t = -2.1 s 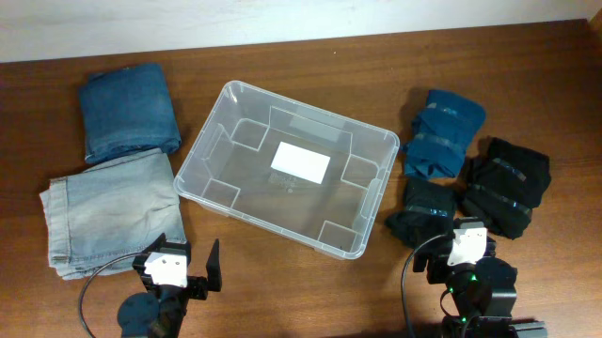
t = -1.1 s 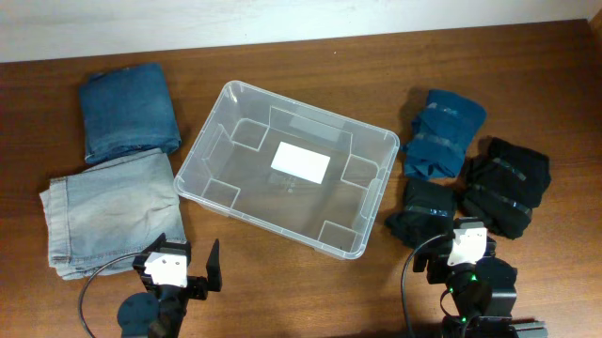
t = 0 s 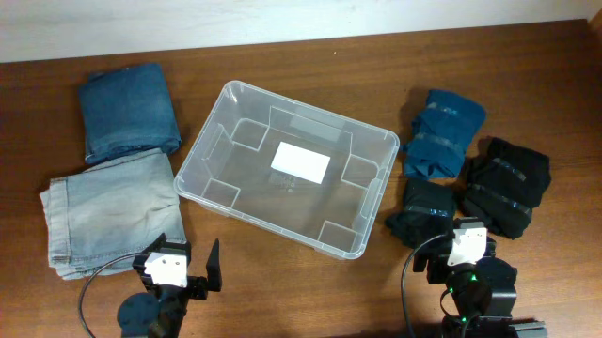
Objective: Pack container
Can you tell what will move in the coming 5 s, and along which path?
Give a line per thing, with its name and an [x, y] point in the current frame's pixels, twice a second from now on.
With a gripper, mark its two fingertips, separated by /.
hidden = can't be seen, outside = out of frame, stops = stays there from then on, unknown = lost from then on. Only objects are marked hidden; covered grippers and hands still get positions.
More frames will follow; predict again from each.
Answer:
light blue folded jeans: [115, 215] [115, 215] [115, 215] [115, 215] [115, 215] [115, 215] [118, 212] [121, 209] [122, 198] [113, 163] [103, 127]
left gripper: [163, 235]/[216, 240] [130, 217]/[185, 223] [97, 199]/[153, 206] [77, 198]/[123, 212] [76, 224]/[96, 251] [75, 250]/[69, 291] [77, 247]/[66, 285] [81, 240]/[71, 270] [84, 235]/[78, 248] [78, 179]/[74, 193] [72, 123]/[70, 137]

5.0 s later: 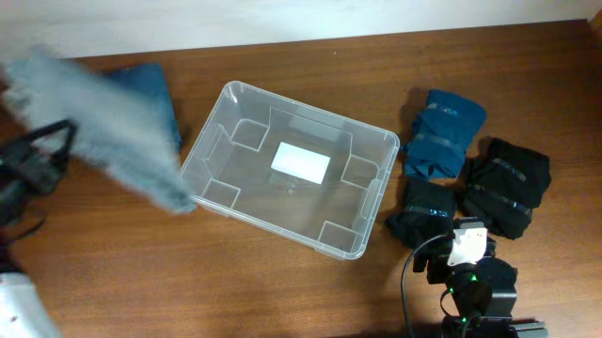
light blue folded jeans: [103, 127] [282, 103] [330, 145] [343, 167] [328, 183] [316, 185] [303, 187] stops
left gripper: [72, 123]/[70, 137] [254, 98]/[253, 105] [321, 115]/[321, 120] [340, 140]/[339, 146] [300, 158]/[299, 168] [193, 143]/[198, 152] [85, 127]/[97, 136] [80, 130]/[83, 146] [100, 137]/[92, 164] [106, 135]/[97, 157] [109, 142]/[105, 149]

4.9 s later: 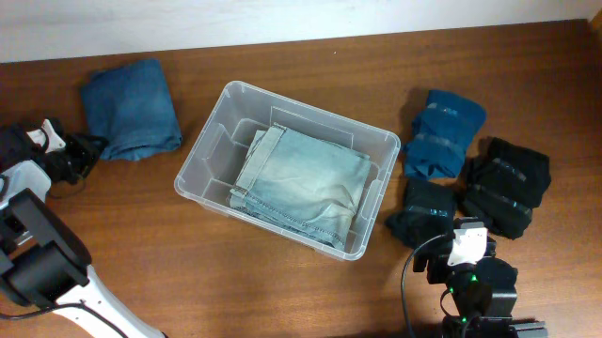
light blue folded jeans: [301, 187] [301, 187] [301, 187] [301, 184] [301, 182] [301, 179] [302, 178] [303, 175] [303, 174] [301, 171] [297, 171]
dark blue folded jeans: [132, 111] [143, 120] [103, 134] [169, 138] [235, 142] [301, 146] [302, 140] [291, 128] [287, 135] [272, 147] [258, 150]
clear plastic bin: [288, 170] [288, 170] [288, 170] [288, 167] [289, 164] [290, 161] [291, 159] [292, 157] [292, 156] [291, 154] [286, 156]
left gripper: [107, 140]/[103, 147] [114, 150]/[111, 156] [77, 124]/[75, 132] [150, 123]/[149, 131] [223, 121]/[223, 131] [296, 120]/[296, 130] [300, 121]/[300, 130] [290, 112]/[291, 121] [286, 119]/[286, 130] [256, 132]/[256, 150] [226, 128]/[227, 150]

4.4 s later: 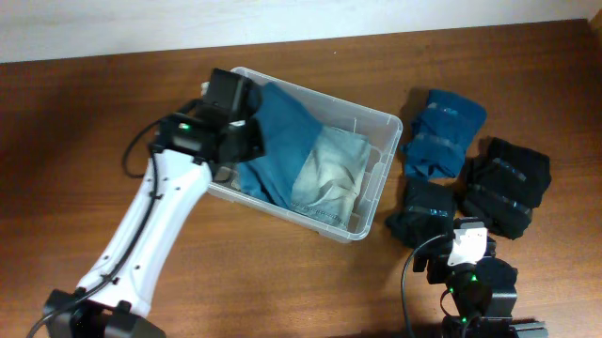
light blue folded jeans: [302, 171] [298, 171] [293, 172] [291, 171] stops
dark blue folded jeans: [275, 146] [261, 150] [247, 153] [240, 155] [237, 157] [234, 160] [233, 162] [233, 162] [235, 167] [237, 172] [236, 174]
clear plastic bin: [292, 154] [287, 156] [282, 158] [280, 159] [277, 159] [274, 160] [273, 161] stops
left gripper: [262, 133]/[262, 150] [232, 129]/[233, 150] [203, 124]/[203, 150] [194, 131]/[192, 160] [197, 129]/[194, 160] [197, 114]/[195, 147] [236, 153]/[232, 181] [236, 154]/[233, 183] [240, 141]/[238, 169] [245, 128]/[242, 155] [230, 126]/[225, 162]

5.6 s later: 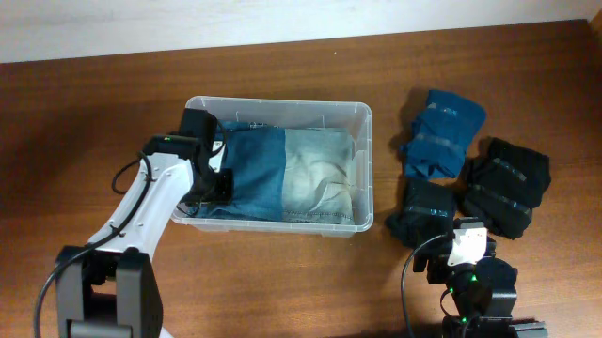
large black taped clothing bundle: [506, 187] [506, 187] [506, 187] [506, 187] [506, 187] [506, 187] [505, 187] [489, 165] [463, 128] [345, 130] [319, 158]
left gripper: [232, 173]/[230, 201] [209, 130]/[210, 166] [146, 92]/[159, 143] [139, 101]/[153, 153] [131, 110]/[147, 163] stops
right gripper: [419, 230]/[480, 223] [419, 230]/[480, 223] [421, 223]/[478, 213] [430, 188]/[467, 168] [440, 153]/[456, 122] [502, 171]/[511, 139] [524, 184]/[532, 162] [496, 166]/[502, 152] [457, 137]/[461, 125] [345, 136]/[346, 124] [316, 142]/[318, 125]

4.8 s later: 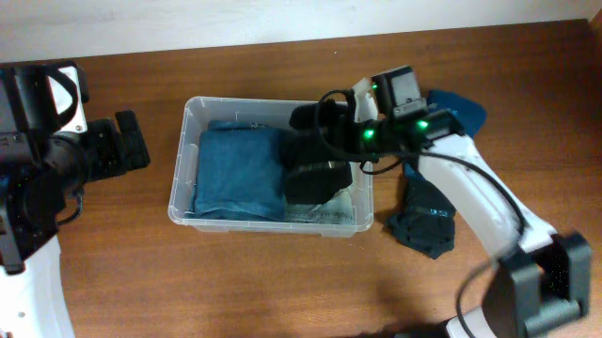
large black taped clothing bundle: [318, 153] [321, 166] stops
blue taped clothing bundle: [443, 134] [443, 134] [443, 134] [443, 134] [438, 134] [425, 117] [362, 130] [311, 161] [303, 173] stops
right gripper: [312, 139]/[312, 128] [323, 147]/[326, 120] [426, 132]/[438, 103] [474, 158]/[471, 125] [456, 151]/[457, 135] [436, 136]/[439, 125] [374, 146]/[375, 134] [320, 162]/[320, 149] [316, 168]/[314, 147] [333, 168]/[332, 137] [376, 155]/[378, 125]

